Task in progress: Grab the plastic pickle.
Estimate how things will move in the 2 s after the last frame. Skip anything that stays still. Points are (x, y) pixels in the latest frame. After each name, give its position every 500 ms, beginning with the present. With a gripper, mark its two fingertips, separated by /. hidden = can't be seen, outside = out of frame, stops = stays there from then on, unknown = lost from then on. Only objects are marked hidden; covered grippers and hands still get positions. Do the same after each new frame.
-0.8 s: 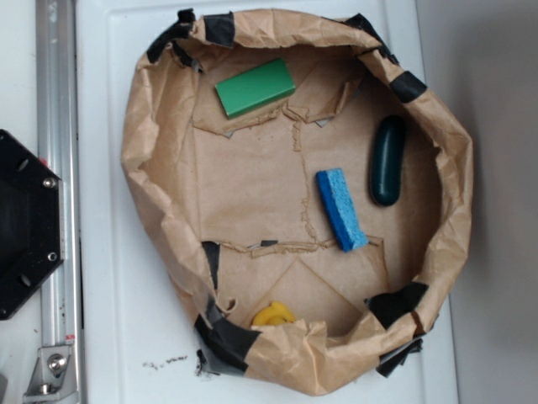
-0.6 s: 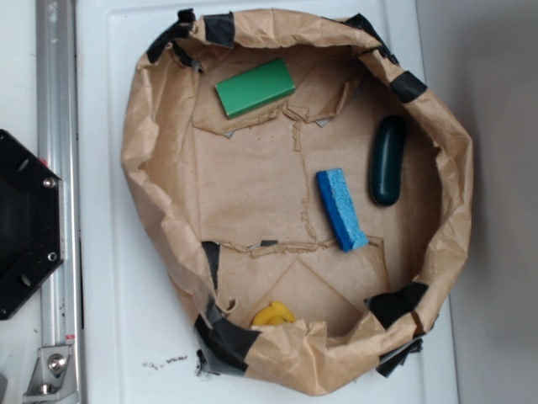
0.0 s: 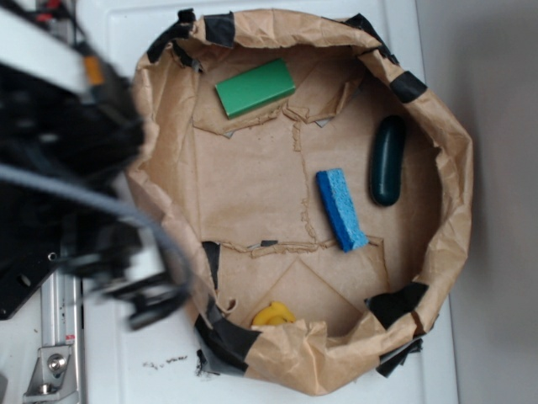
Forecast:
black robot gripper: (71, 227)/(122, 210) (242, 232)/(294, 205) (311, 191)/(357, 158) (340, 172)/(386, 141) (345, 167)/(391, 144)

